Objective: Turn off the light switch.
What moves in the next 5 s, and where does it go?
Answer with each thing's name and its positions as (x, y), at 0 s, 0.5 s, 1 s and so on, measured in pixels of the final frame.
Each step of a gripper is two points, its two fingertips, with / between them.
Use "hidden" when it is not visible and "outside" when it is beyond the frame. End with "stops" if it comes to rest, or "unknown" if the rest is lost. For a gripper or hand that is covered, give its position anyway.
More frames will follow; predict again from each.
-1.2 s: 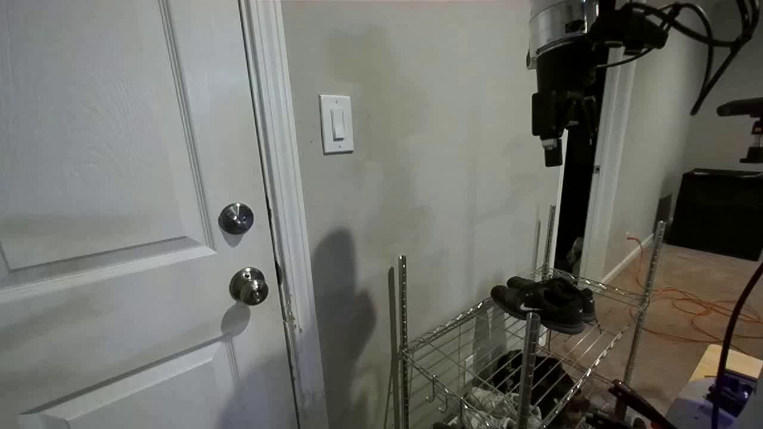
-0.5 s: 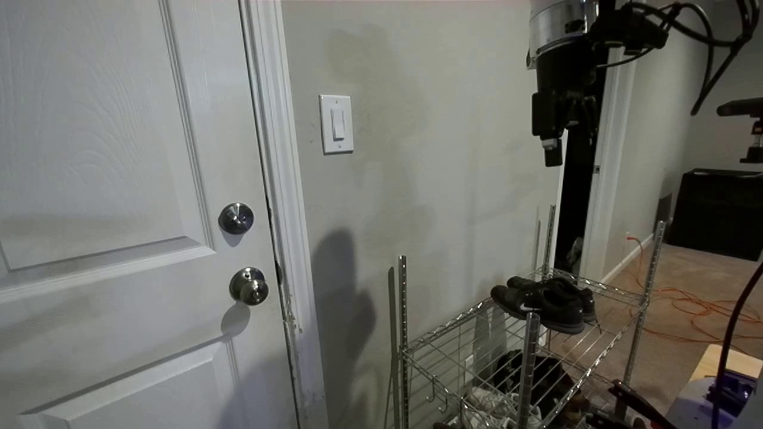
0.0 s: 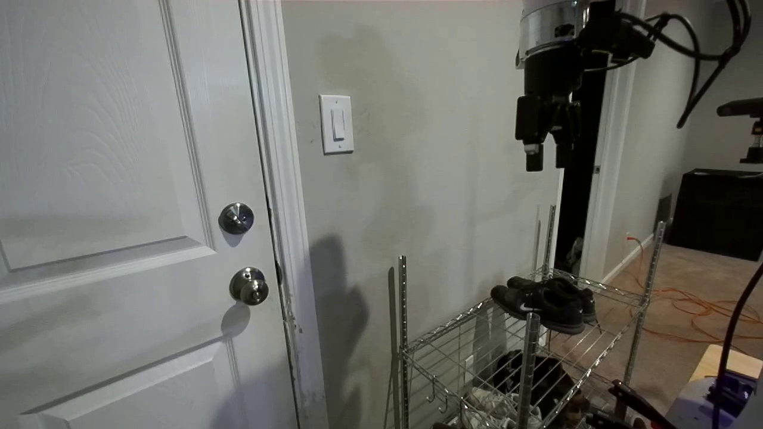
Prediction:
black two-finger gripper: (534, 169)/(563, 166) (466, 172)/(501, 171) (407, 174)/(447, 175) (404, 170)/(445, 170) (401, 167)/(440, 167) (393, 164)/(414, 164) (383, 151)/(388, 151) (363, 140)/(367, 140) (353, 138)/(357, 138) (343, 136)/(347, 136) (338, 137)/(343, 137)

